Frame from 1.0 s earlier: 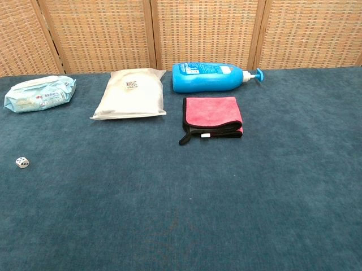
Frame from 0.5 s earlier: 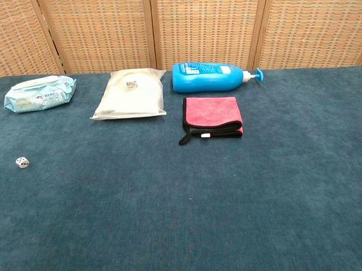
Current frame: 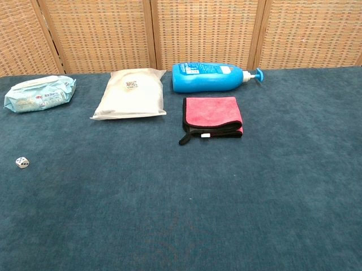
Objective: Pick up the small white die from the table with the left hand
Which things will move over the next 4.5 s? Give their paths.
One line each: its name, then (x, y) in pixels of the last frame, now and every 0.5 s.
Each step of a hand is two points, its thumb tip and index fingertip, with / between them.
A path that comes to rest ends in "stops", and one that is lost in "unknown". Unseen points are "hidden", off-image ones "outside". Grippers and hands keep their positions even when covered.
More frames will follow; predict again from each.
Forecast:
small white die: (23, 163) (23, 163) (23, 163) (23, 162) (22, 158) (20, 139) (30, 69) (93, 106) (166, 163) (192, 172)
left robot hand: outside (13, 155)/(23, 142) (16, 161)/(26, 148) (21, 165)/(29, 154) (23, 163)/(27, 155) (22, 144)/(25, 135) (30, 75)/(35, 63) (26, 52)/(33, 9) (12, 58)/(6, 1) outside

